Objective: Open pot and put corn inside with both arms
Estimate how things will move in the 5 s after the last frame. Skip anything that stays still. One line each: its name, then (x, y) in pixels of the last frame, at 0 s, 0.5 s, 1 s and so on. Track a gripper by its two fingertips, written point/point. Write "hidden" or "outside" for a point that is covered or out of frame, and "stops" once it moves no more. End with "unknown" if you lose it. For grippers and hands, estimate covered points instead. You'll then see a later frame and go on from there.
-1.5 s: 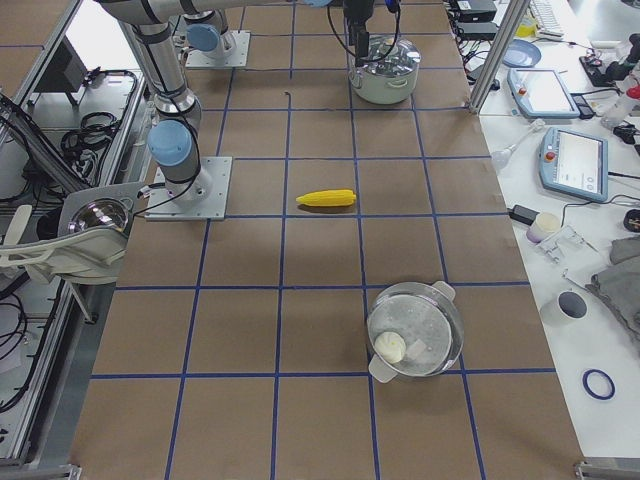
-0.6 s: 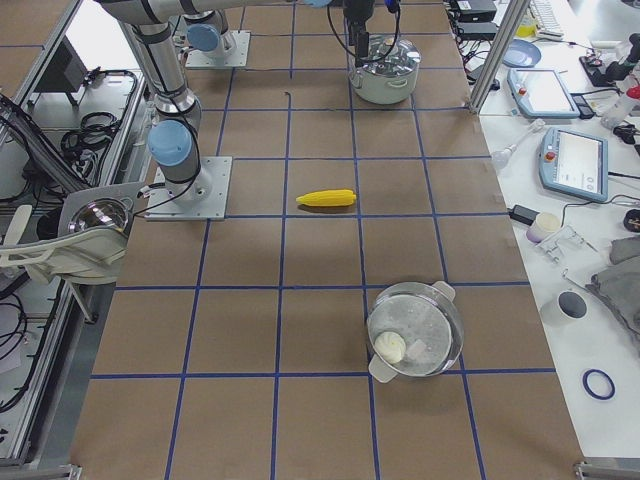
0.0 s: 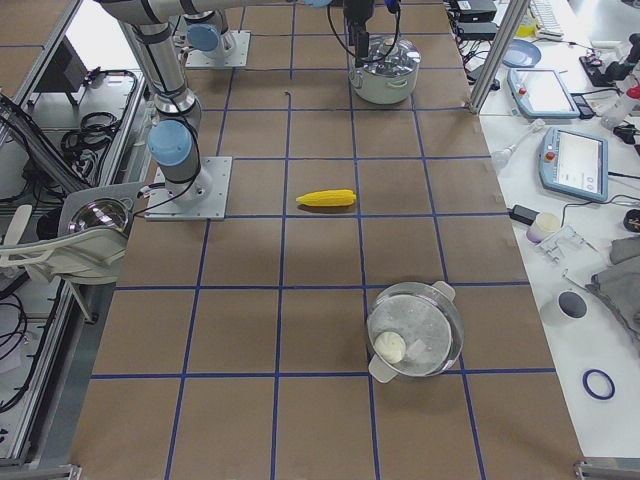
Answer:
glass pot lid: (387, 53) (387, 53) (387, 53) (387, 53) (387, 53) (387, 53) (387, 53) (388, 51) (391, 47) (387, 41) (378, 31)
left gripper: (359, 66)/(359, 58) (359, 66)/(359, 58) (359, 66)/(359, 58) (359, 66)/(359, 58) (359, 69)/(359, 61) (365, 90)/(365, 81) (371, 111)/(371, 102) (369, 139)/(369, 130) (362, 174)/(361, 165) (355, 191)/(354, 182) (348, 197)/(347, 188)
right gripper: outside outside outside outside outside outside (391, 47)/(391, 41) (392, 45)/(392, 39) (395, 41)/(395, 35) (391, 35)/(391, 29) (382, 26)/(382, 21)

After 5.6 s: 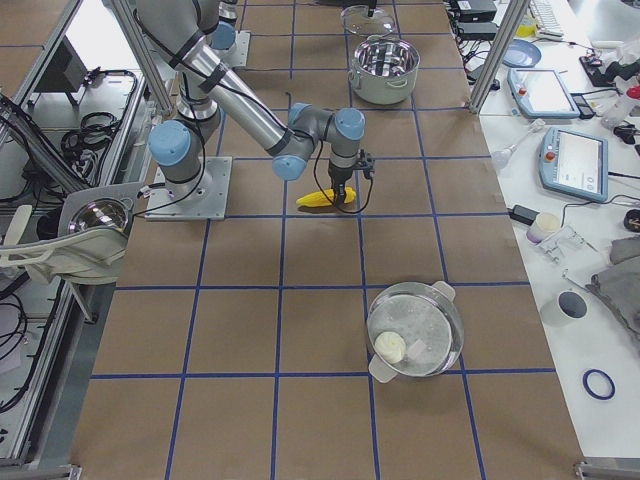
yellow corn cob: (327, 198) (339, 164) (352, 131) (364, 99) (376, 68) (384, 46) (381, 51) (379, 57) (379, 63) stops
glass pot lid: (368, 20) (361, 26) (354, 33) stops
left gripper: (339, 204)/(339, 195) (351, 169)/(351, 161) (364, 135)/(364, 127) (375, 103)/(375, 95) (385, 73)/(385, 66) (392, 51)/(392, 44) (389, 56)/(389, 49) (386, 64)/(387, 57) (386, 70)/(386, 63) (389, 69)/(389, 61) (383, 72)/(383, 64)
right gripper: (371, 16)/(371, 11) (363, 22)/(363, 17) (356, 28)/(356, 23) (352, 29)/(352, 24) (352, 26)/(352, 20) (352, 23)/(352, 17) outside outside outside outside outside

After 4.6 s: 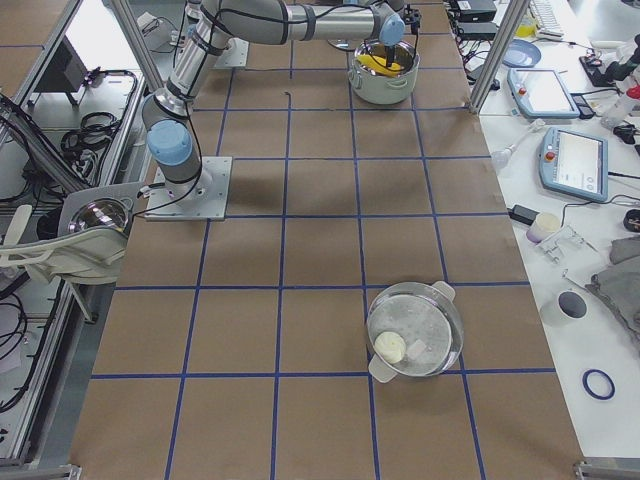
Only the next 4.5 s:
left gripper: (390, 69)/(390, 61) (381, 73)/(381, 65) (372, 78)/(372, 70) (364, 78)/(364, 70) (358, 73)/(358, 65) (354, 72)/(354, 64) (351, 73)/(351, 65) stops

